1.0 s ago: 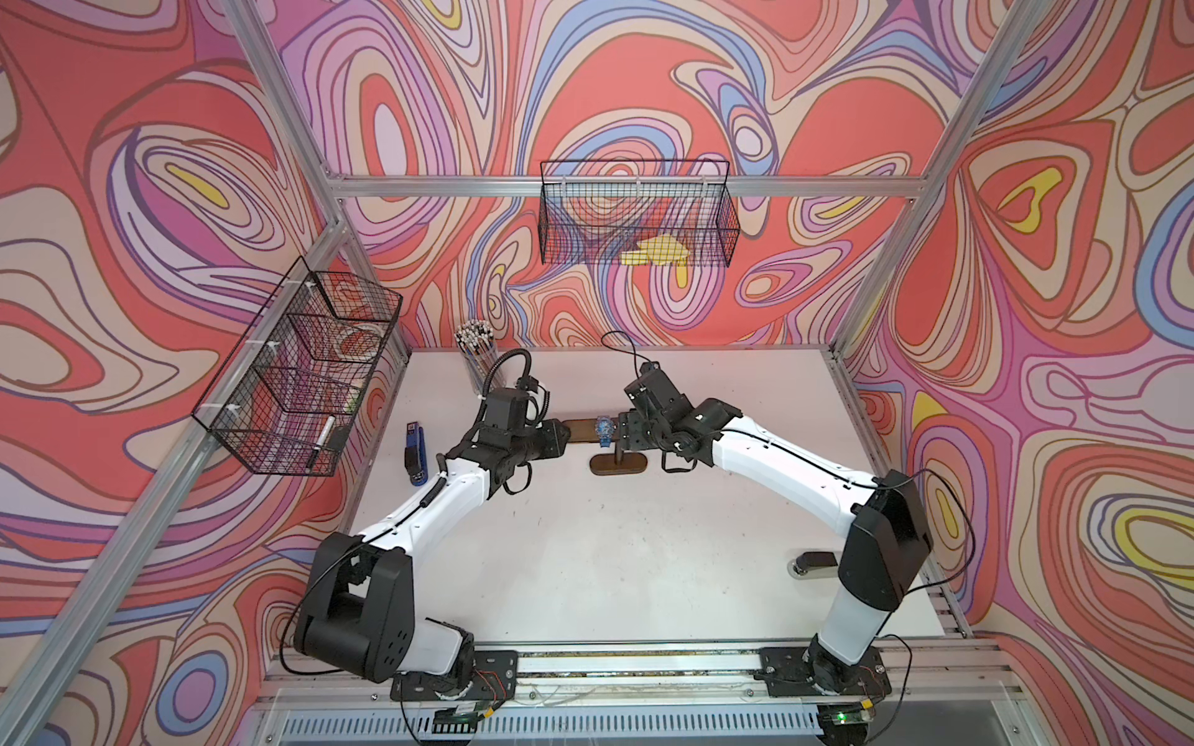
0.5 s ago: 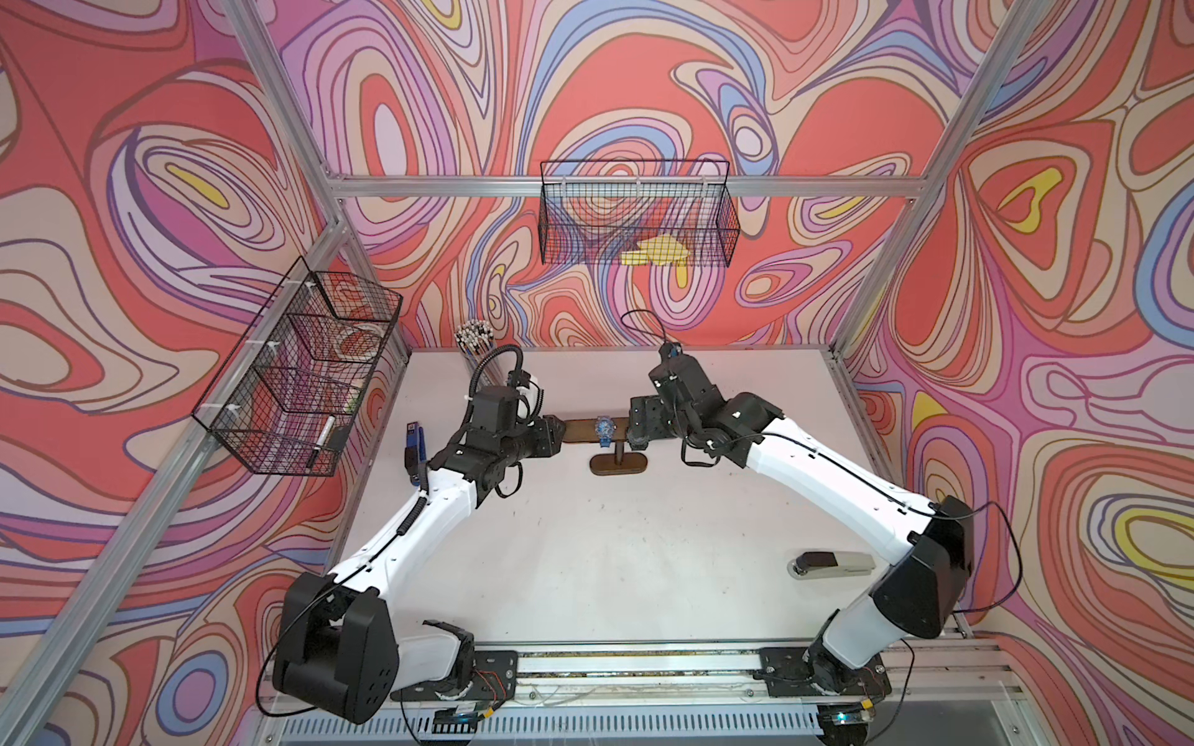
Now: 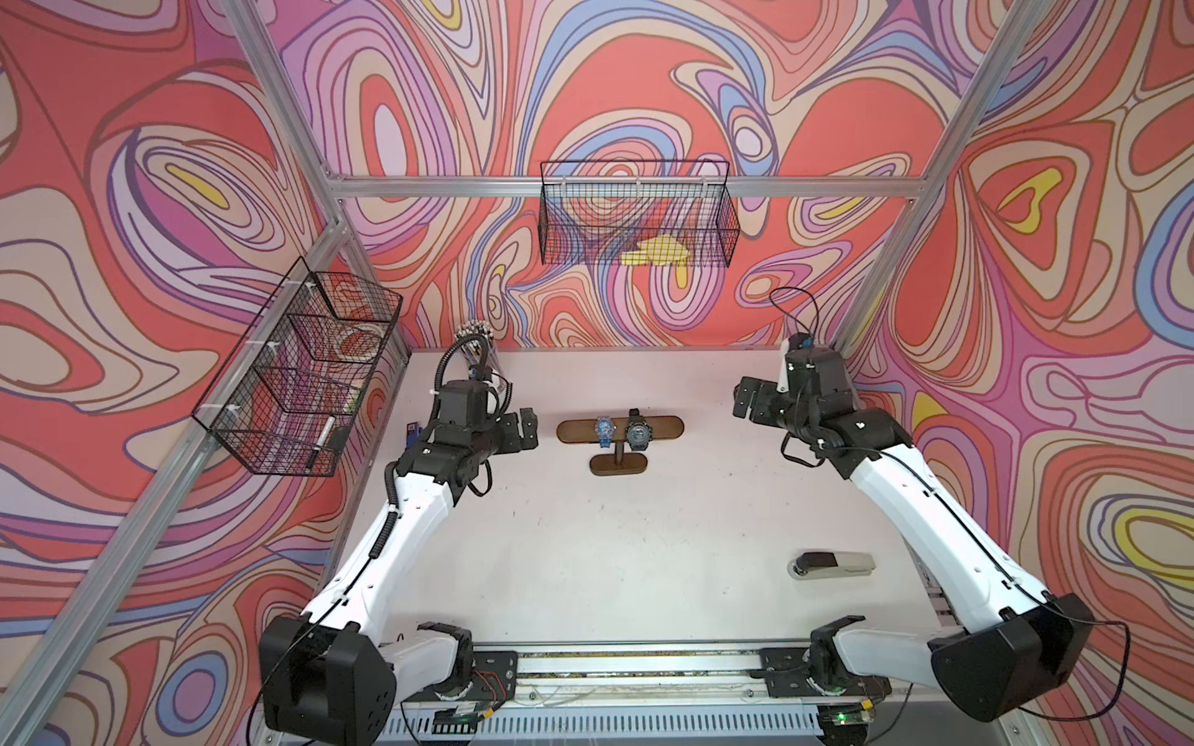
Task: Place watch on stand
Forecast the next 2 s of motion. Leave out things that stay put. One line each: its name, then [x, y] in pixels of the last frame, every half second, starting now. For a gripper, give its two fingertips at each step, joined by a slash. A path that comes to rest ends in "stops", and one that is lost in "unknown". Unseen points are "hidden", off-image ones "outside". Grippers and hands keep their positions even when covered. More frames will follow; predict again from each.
robot's left gripper: [489, 424]/[535, 419] [446, 459]/[493, 445] [434, 468]/[481, 460] [454, 457]/[500, 456] [464, 455]/[510, 456]
robot's right gripper: [735, 391]/[785, 400] [752, 441]/[799, 451] [766, 455]/[813, 463] [753, 435]/[796, 439] [749, 430]/[792, 431]

